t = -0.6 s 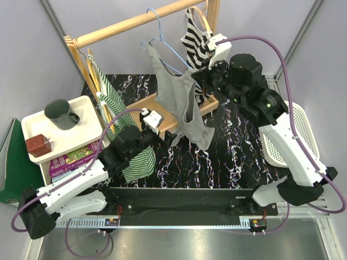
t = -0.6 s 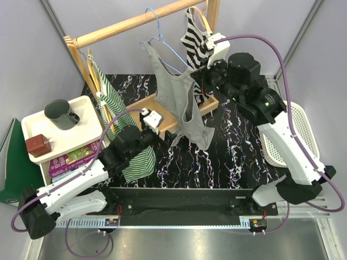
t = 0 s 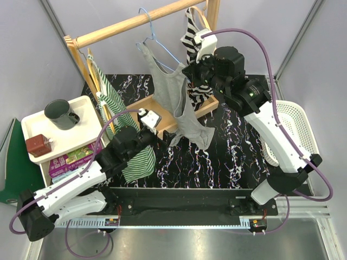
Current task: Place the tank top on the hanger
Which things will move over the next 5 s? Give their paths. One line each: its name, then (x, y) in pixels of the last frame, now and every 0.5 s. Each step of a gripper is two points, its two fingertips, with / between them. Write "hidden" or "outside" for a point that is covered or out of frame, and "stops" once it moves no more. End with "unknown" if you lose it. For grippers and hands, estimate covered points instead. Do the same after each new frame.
grey tank top: (178, 102) (178, 106) (177, 107) (174, 106) (173, 105) (172, 103) (165, 95) (158, 86) (152, 82) (154, 86) (155, 87)
blue wire hanger: (160, 53) (160, 61) (157, 65) (155, 63) (157, 63) (159, 64) (157, 62) (154, 59) (153, 57) stops
robot's left gripper: (159, 121)/(175, 133) (168, 128)/(183, 142) (174, 137)/(189, 148) (172, 143)/(187, 154) (165, 149)/(180, 159) (164, 149)/(179, 158) (164, 148)/(179, 158) (163, 148)/(178, 157) (161, 148)/(176, 157) (160, 147)/(176, 156) (155, 147)/(172, 155)
robot's right gripper: (184, 69)/(184, 69) (178, 78)/(195, 69) (194, 100)/(213, 89) (193, 140)/(210, 133) (187, 142)/(202, 137) (193, 131)/(196, 130) (188, 117)/(188, 117) (174, 95)/(174, 95) (163, 96)/(176, 94) (171, 114)/(186, 111) (185, 131)/(201, 128)

